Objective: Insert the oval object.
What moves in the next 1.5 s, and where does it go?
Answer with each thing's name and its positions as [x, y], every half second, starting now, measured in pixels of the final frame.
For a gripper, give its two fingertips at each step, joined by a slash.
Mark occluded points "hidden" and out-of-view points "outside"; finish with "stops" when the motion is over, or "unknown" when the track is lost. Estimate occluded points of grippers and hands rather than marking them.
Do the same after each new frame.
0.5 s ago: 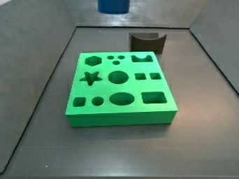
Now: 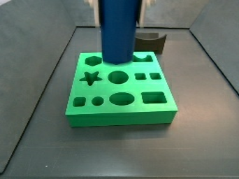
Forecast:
blue oval peg: [118, 29] [127, 63] [123, 73] [124, 80]
robot gripper: [98, 26]/[140, 26] [109, 64]/[146, 63] [107, 73]/[141, 73] [108, 81]/[141, 81]

